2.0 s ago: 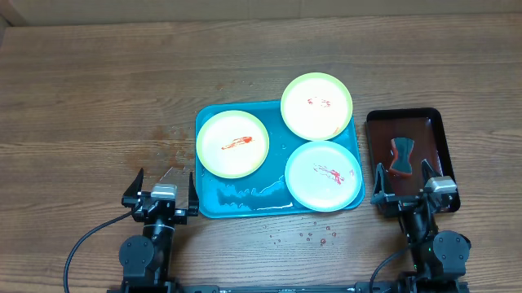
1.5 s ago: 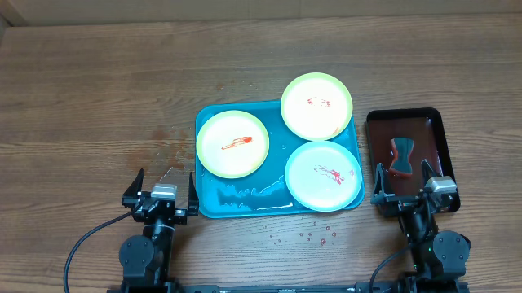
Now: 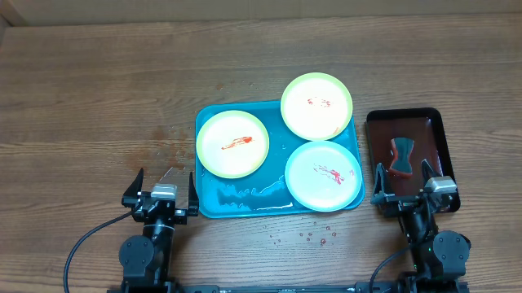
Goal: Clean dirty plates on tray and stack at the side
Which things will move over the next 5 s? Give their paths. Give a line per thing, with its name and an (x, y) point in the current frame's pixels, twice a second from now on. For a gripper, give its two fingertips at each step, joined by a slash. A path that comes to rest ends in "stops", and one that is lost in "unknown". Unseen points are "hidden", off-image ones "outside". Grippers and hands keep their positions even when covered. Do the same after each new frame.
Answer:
left gripper: (142, 168)/(192, 173) (142, 168)/(192, 173) (142, 168)/(192, 173) (142, 168)/(192, 173) (147, 168)/(196, 174) (152, 168)/(200, 175) (157, 145)/(196, 151) (184, 96)/(194, 99) (197, 105)/(204, 110) (209, 114)/(214, 121) (212, 128)/(216, 133)
right gripper: (379, 164)/(425, 160) (379, 164)/(425, 160) (379, 164)/(425, 160) (379, 164)/(425, 160) (384, 162)/(431, 160) (389, 160)/(437, 160) (402, 151)/(455, 152) (396, 153)/(399, 119) (387, 147)/(387, 118) (377, 142)/(375, 116) (377, 142)/(375, 116)

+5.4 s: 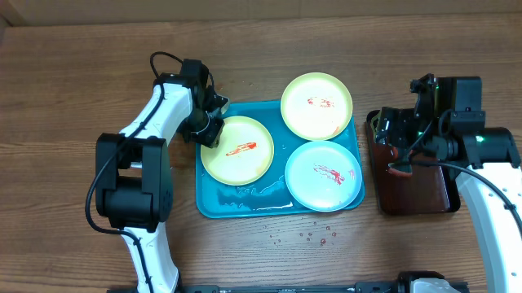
yellow plate with red streak: (237, 151) (240, 149) (244, 147) (245, 146) (245, 146) (246, 145) (246, 145) (247, 145) (247, 145) stops
red and green sponge: (401, 157) (401, 157) (401, 157) (401, 157) (401, 159) (367, 152) (325, 145) (283, 137) (269, 139) (249, 155) (252, 159)
right gripper: (377, 142)/(375, 116) (388, 146)/(389, 122) (399, 150)/(403, 127) (403, 153)/(411, 137) (398, 155)/(409, 154) (362, 150)/(375, 151) (320, 143)/(332, 143) (277, 136)/(290, 135) (264, 138)/(277, 138) (243, 152)/(256, 154) (247, 155)/(260, 158)

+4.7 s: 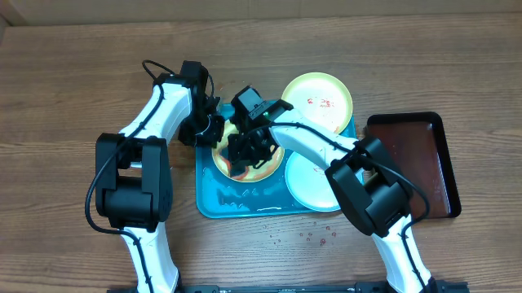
yellow plate with red streak: (248, 148) (250, 146) (250, 146) (246, 147) (234, 132) (233, 126) (237, 114) (244, 146) (166, 124) (129, 151) (137, 155)
red and green sponge: (237, 163) (256, 145) (265, 140) (286, 135) (353, 68) (385, 61) (393, 60) stops
left gripper: (217, 135)/(221, 140) (219, 134)/(223, 139) (219, 134)/(223, 139) (216, 132)/(220, 137) (211, 119)/(216, 124) (230, 115)/(236, 119) (228, 120)/(235, 124) (228, 130)/(234, 134) (132, 119)/(137, 123) (99, 158)/(104, 162) (135, 150)/(143, 163)
right gripper: (232, 160)/(244, 163) (250, 143)/(263, 145) (259, 138)/(271, 140) (281, 134)/(291, 134) (352, 74)/(356, 62) (384, 67)/(388, 55) (392, 66)/(396, 54) stops

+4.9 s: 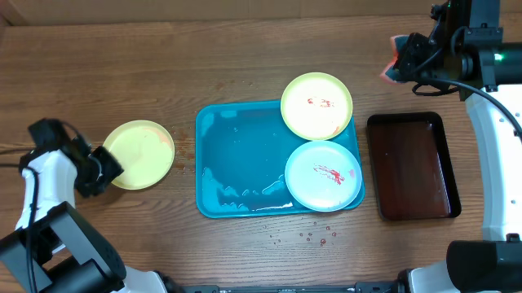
light blue plate: (323, 176) (323, 176) (323, 176) (326, 176) (328, 178) (309, 174) (271, 159) (262, 157) stops
red and green sponge: (396, 59) (396, 59) (396, 60) (396, 61) (396, 61) (374, 70) (321, 92) (291, 131) (280, 154) (262, 164) (269, 163)
left gripper: (112, 160)/(121, 171) (228, 110)/(233, 132) (288, 140)/(285, 156) (295, 163)/(297, 169) (295, 166)/(298, 171) (277, 162)/(281, 166) (243, 148)/(247, 153) (231, 149)/(234, 154) (227, 151)/(230, 156) stops
right gripper: (395, 65)/(399, 54) (395, 65)/(399, 54) (395, 65)/(399, 54) (395, 66)/(399, 55) (395, 67)/(399, 56) (373, 76)/(377, 65) (318, 97)/(324, 86) (286, 131)/(296, 128) (273, 150)/(286, 151) (256, 160)/(269, 162) (263, 159)/(276, 161)

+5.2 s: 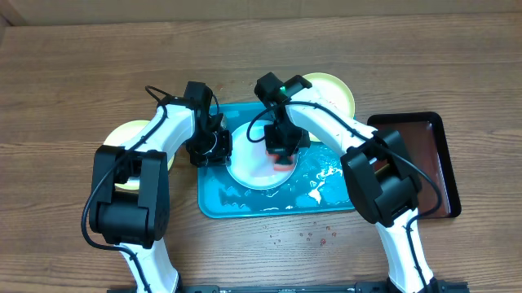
light blue plate: (262, 155) (262, 155) (250, 156) (227, 135) (236, 120) (209, 127) (173, 137) (134, 151) (137, 154) stops
red and green sponge: (281, 159) (258, 155) (296, 137) (348, 59) (403, 59) (405, 60) (406, 60) (406, 61) (405, 62) (405, 64) (405, 67)
left gripper: (226, 151)/(229, 156) (226, 151)/(229, 156) (218, 150)/(222, 155) (205, 138)/(211, 143) (215, 140)/(222, 144) (185, 137)/(191, 142) (145, 140)/(151, 145) (107, 151)/(113, 159) (143, 131)/(150, 148) (258, 93)/(260, 112) (298, 122)/(301, 129)
right gripper: (275, 155)/(288, 156) (251, 152)/(264, 151) (290, 134)/(303, 133) (344, 62)/(353, 54) (400, 59)/(409, 55) (401, 60)/(411, 56) (403, 61)/(413, 57) (403, 62)/(412, 58) (402, 63)/(412, 59) (402, 65)/(412, 61) (401, 66)/(412, 63)

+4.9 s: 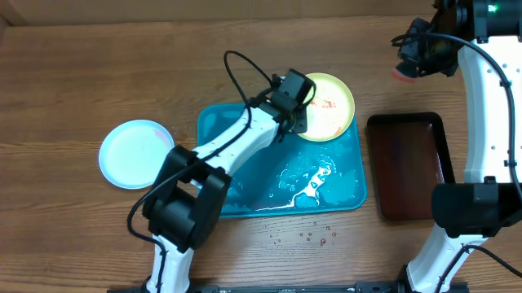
yellow plate with red specks: (319, 107) (312, 118) (294, 138) (279, 150) (278, 150) (281, 150) (283, 147) (281, 151) (269, 137) (268, 133) (278, 123)
red and green sponge: (405, 67) (400, 68) (348, 101) (299, 141) (287, 152) (282, 146) (304, 138) (270, 160) (350, 97) (405, 79) (416, 74)
left gripper: (299, 120)/(303, 128) (289, 126)/(293, 132) (266, 136)/(270, 141) (247, 145)/(252, 149) (246, 144)/(250, 149) (247, 144)/(251, 149) (249, 143)/(253, 148) (245, 144)/(250, 149) (240, 129)/(245, 134) (247, 142)/(253, 146) (257, 142)/(263, 146)
right gripper: (401, 66)/(412, 63) (396, 67)/(407, 65) (343, 98)/(355, 98) (293, 137)/(305, 139) (282, 148)/(294, 152) (276, 143)/(288, 146) (299, 135)/(311, 138) (265, 157)/(277, 160) (349, 102)/(353, 90) (404, 84)/(409, 73) (415, 79)/(420, 68)

